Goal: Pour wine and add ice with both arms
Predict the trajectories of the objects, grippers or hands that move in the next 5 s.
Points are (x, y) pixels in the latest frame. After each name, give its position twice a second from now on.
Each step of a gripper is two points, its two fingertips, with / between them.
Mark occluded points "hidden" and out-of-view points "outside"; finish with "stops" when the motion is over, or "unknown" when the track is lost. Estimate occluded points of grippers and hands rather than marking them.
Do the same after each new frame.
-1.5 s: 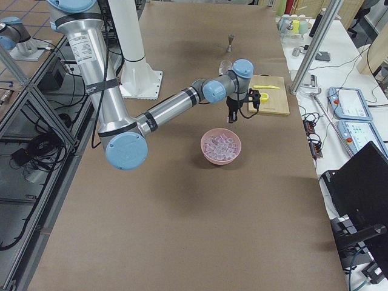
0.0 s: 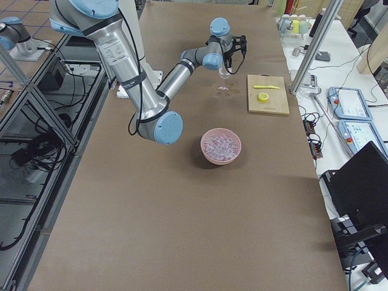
robot's right gripper: (230, 63)/(230, 67) (229, 56)/(229, 60) (229, 57)/(229, 62) (229, 55)/(230, 64) (243, 56)/(243, 72) (255, 89)/(258, 106) (252, 133)/(258, 149) (226, 175)/(230, 195) (216, 188)/(217, 209) (217, 185)/(216, 207) (219, 180)/(219, 202)

